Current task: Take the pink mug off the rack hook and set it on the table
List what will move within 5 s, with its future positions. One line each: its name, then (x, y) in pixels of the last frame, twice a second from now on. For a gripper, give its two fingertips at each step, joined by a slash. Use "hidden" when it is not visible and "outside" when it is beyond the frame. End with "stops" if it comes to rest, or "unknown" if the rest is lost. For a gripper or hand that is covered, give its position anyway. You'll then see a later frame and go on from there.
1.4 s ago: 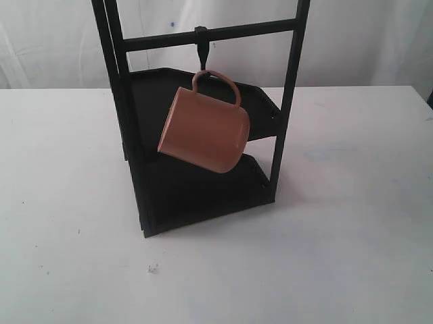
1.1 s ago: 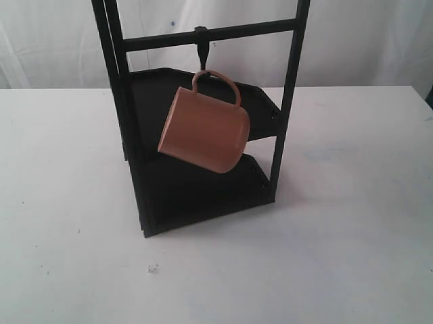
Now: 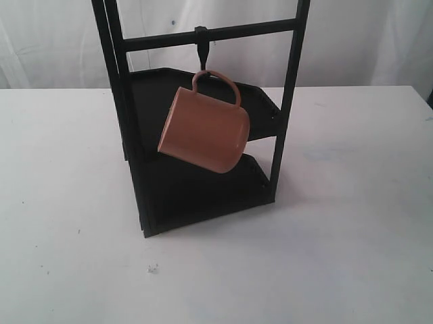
robot's left gripper: outside outside outside outside outside outside/(0, 209) (58, 166)/(97, 199) (127, 199)/(159, 255) (126, 209)/(156, 269) (95, 191)/(127, 240) (105, 154)/(143, 206)

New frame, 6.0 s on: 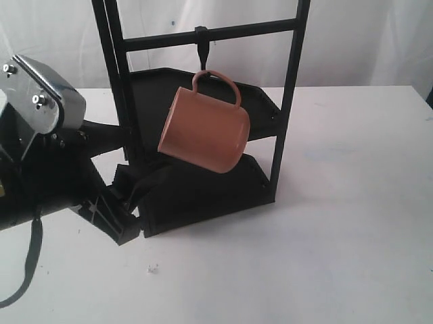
pink mug: (204, 127) (204, 127) (205, 127) (207, 126) (214, 122) (217, 119) (212, 115) (202, 108) (202, 106) (209, 96) (220, 95)
black shelf rack with hook: (200, 125) (200, 125) (200, 125) (200, 125) (202, 123) (204, 122) (202, 121) (195, 118) stops
robot's left gripper: (130, 135)/(173, 165) (155, 142)/(195, 173) (168, 134)/(208, 162) (184, 134)/(224, 158) (205, 132)/(245, 153) (209, 131)/(249, 151) (220, 133)/(239, 143) (222, 130)/(231, 134) (223, 129)/(231, 132) (227, 120)/(236, 124) (240, 118)/(249, 123)

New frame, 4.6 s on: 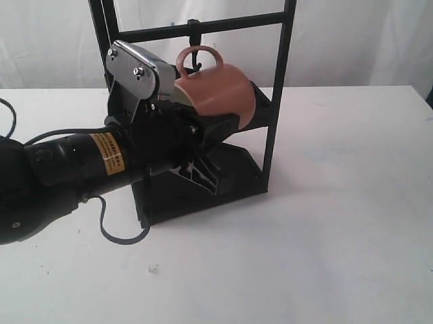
pink mug: (211, 94) (222, 95) (238, 125) (227, 152) (258, 124) (289, 96) (249, 149) (211, 198) (175, 230) (148, 257) (154, 266)
robot's left gripper: (231, 118)/(240, 122) (242, 120)/(250, 125) (255, 151)/(263, 158) (236, 181)/(242, 190) (262, 228)/(267, 241) (302, 125)/(310, 132) (254, 97)/(264, 98) (208, 234)/(217, 245) (139, 278)/(145, 291) (152, 284)/(157, 295) (160, 290)/(165, 300)

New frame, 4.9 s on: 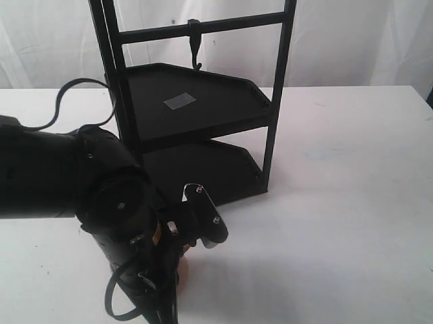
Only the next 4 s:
robot's left gripper: (160, 290)/(165, 301) (160, 291)/(165, 301) (153, 278)/(171, 315) (149, 257)/(169, 295) (124, 222)/(148, 260) (7, 258)/(8, 261) outside (28, 320)/(29, 323) outside

